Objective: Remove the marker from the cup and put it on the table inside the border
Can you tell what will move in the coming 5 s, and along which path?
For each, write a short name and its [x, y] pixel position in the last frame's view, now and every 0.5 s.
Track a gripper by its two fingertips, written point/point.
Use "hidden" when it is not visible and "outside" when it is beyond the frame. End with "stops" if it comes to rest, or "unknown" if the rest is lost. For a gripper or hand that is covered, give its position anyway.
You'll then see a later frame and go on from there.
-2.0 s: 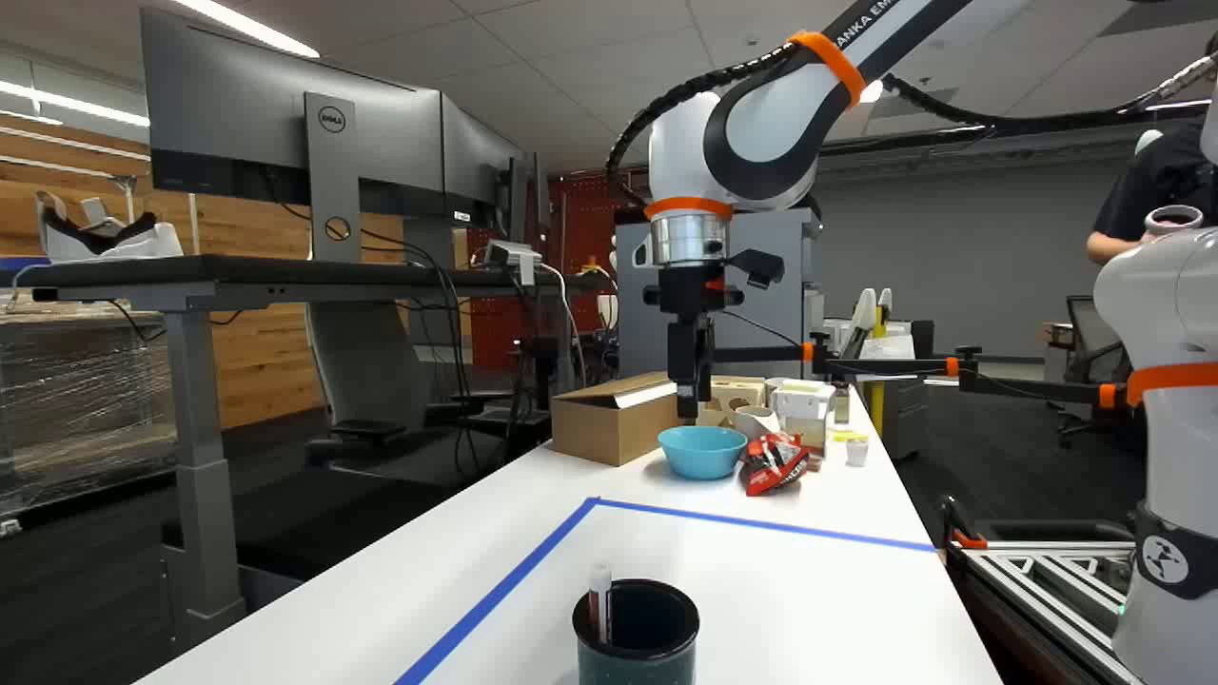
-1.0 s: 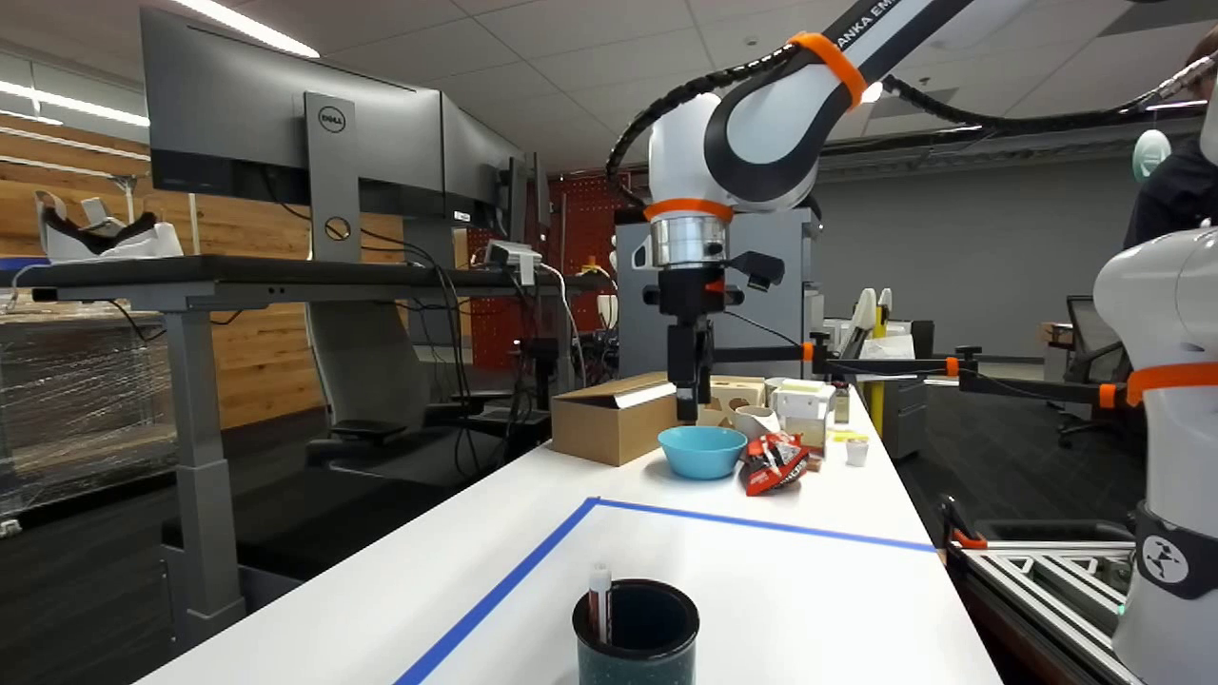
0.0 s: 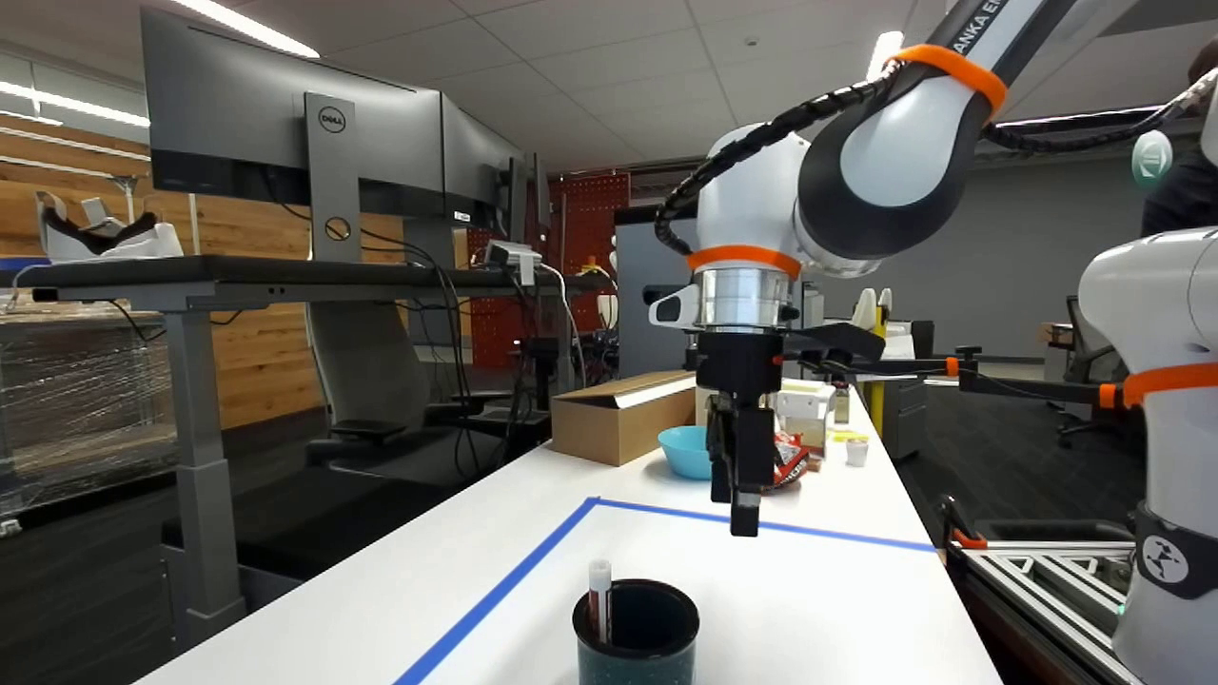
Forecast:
brown and white Expo marker: [603, 639] [603, 639] [603, 639] [603, 639] [601, 639] [634, 652] [640, 647] stops
gripper: [721, 502]/[743, 533] [705, 518]/[739, 549] [677, 541]/[712, 576] [620, 577]/[657, 619] [591, 595]/[617, 632] [589, 612]/[595, 621] [593, 601]/[596, 605] [632, 556]/[647, 587] [631, 558]/[649, 594] [631, 558]/[649, 594] [638, 562]/[668, 612]

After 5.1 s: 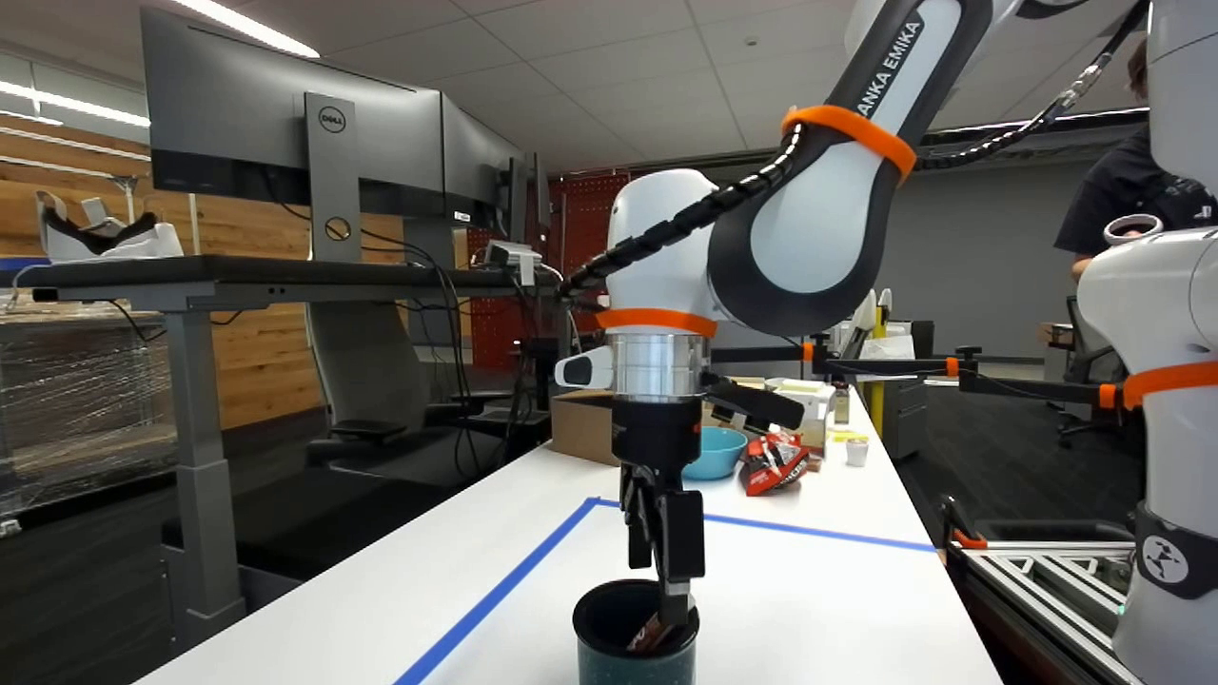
brown and white Expo marker: [643, 643] [643, 643] [643, 643] [642, 643] [641, 643] [641, 643] [643, 643] [643, 645] [677, 628] [719, 606] [709, 593]
gripper: [640, 568]/[672, 619] [646, 588]/[684, 648] [647, 586]/[678, 644] [647, 585]/[664, 627] [648, 582]/[661, 621] [650, 586]/[663, 623] [661, 607]/[669, 632] [664, 620]/[670, 635] [665, 603]/[671, 618] [747, 571]/[758, 587] [744, 529]/[757, 546]

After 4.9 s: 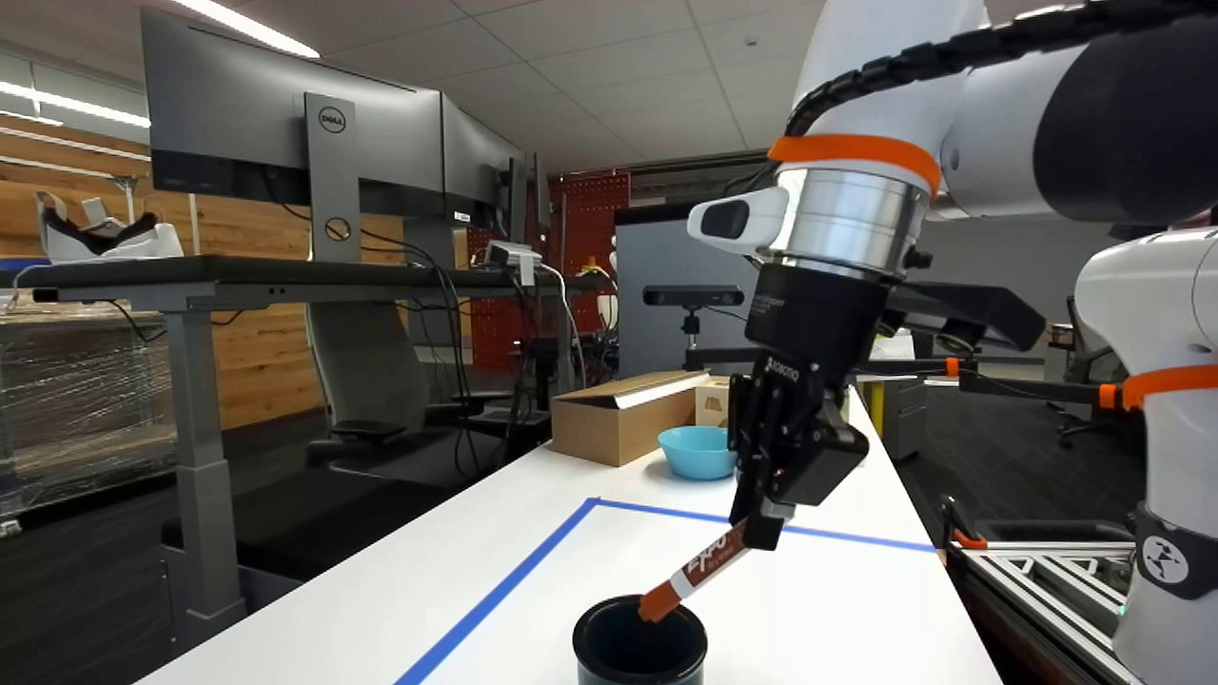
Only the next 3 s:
brown and white Expo marker: [700, 567] [729, 656] hidden hidden hidden hidden hidden
gripper: [743, 527]/[755, 543] [755, 623]/[773, 643] outside outside outside [716, 634]/outside [694, 503]/[726, 563]

